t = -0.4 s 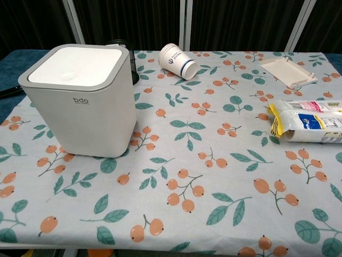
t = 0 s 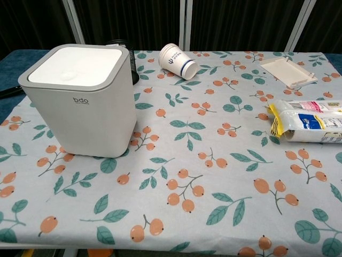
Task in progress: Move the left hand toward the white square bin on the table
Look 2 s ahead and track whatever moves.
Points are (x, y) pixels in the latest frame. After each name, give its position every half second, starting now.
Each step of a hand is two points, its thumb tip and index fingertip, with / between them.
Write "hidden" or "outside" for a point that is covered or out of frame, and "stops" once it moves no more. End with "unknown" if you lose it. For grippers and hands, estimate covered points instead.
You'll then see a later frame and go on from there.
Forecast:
white square bin with lid: (83, 99) (83, 99) (83, 99) (84, 98) (81, 91)
left robot hand: outside outside (31, 126)/(88, 71) (39, 120)/(89, 70) (12, 80)/(53, 19)

